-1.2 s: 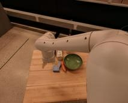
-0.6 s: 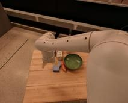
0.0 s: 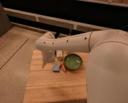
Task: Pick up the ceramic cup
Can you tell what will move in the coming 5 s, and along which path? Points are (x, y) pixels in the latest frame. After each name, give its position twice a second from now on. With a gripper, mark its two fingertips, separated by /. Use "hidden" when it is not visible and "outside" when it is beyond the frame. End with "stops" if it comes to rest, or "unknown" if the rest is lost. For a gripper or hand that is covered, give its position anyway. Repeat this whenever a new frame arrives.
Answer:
robot's right gripper: (44, 68)/(57, 67) (44, 68)/(57, 67) (48, 65)/(60, 63) (58, 51)/(69, 47) (58, 50)/(69, 46) (64, 46)/(75, 42) (63, 42)/(72, 39) (63, 45)/(72, 41) (64, 44)/(73, 41) (61, 45)/(69, 42) (61, 47)/(69, 44)

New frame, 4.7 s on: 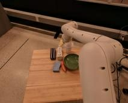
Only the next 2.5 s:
translucent cup: (69, 47) (69, 47) (69, 46) (68, 43) (68, 39) (68, 37)
robot's right gripper: (60, 47)/(68, 43) (62, 47)/(70, 44) (60, 48)/(67, 45) (63, 49)/(67, 47) (65, 44)/(65, 44) (64, 35)/(64, 34)

